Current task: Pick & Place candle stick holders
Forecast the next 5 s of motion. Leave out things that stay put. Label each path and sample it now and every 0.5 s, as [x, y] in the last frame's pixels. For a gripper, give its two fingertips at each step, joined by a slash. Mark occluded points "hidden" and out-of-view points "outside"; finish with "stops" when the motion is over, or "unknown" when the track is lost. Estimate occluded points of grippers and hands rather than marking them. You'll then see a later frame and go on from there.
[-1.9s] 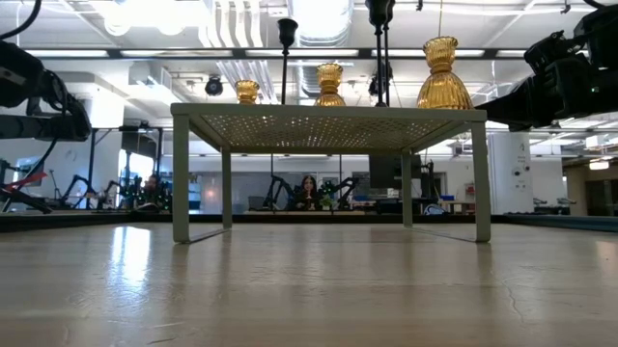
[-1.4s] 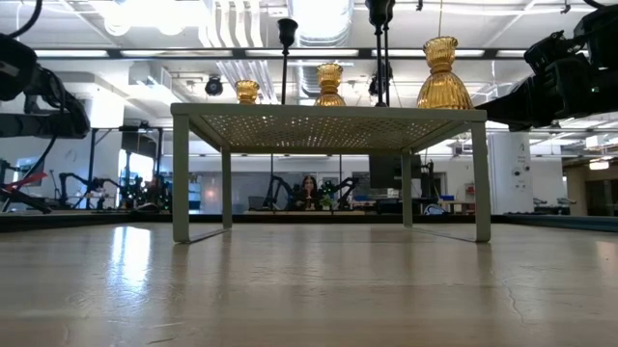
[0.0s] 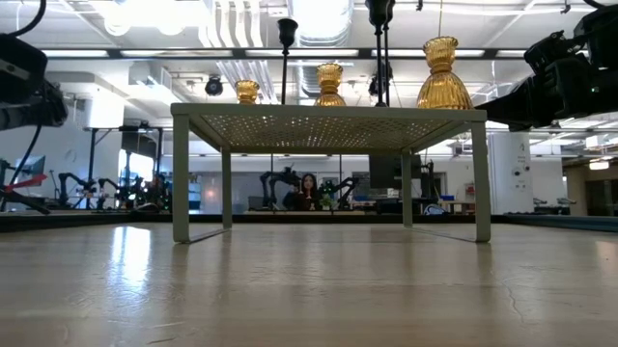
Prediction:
black candlestick holder: hidden hidden hidden [19, 4] [92, 7] [164, 9] [218, 12] [226, 21] [235, 31] [221, 38] [222, 43]

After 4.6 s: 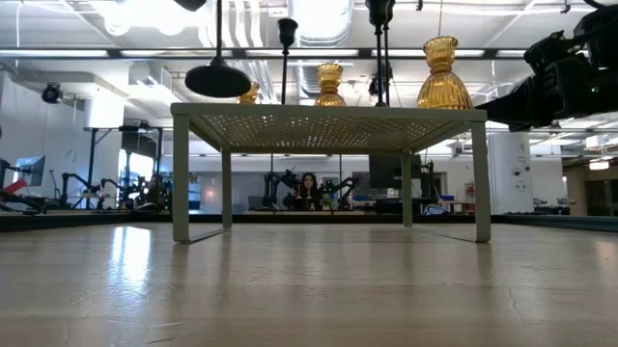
black candlestick holder: [218, 40] [223, 43] [228, 44] stops

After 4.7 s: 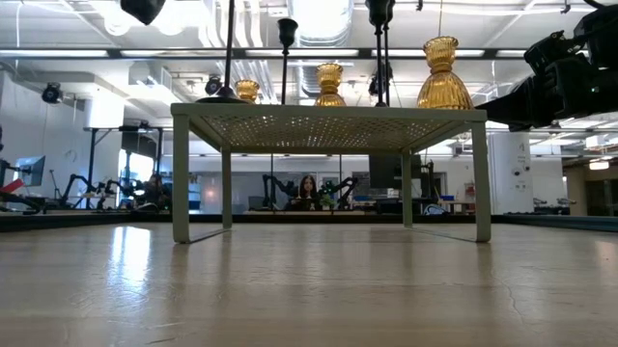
robot's left gripper: outside [163, 9]/[161, 6] [145, 38]/[142, 36] [139, 61]/[136, 60] [147, 63]/[144, 61] [145, 89]/[142, 88] stops
robot's right gripper: [470, 112]/[470, 112] [470, 112]/[470, 112] [470, 112]/[470, 112] [470, 112]/[470, 112] [470, 113]/[470, 113] [470, 113]/[470, 113] [470, 113]/[470, 113] [486, 81]/[486, 81] [493, 78]/[493, 78] stops

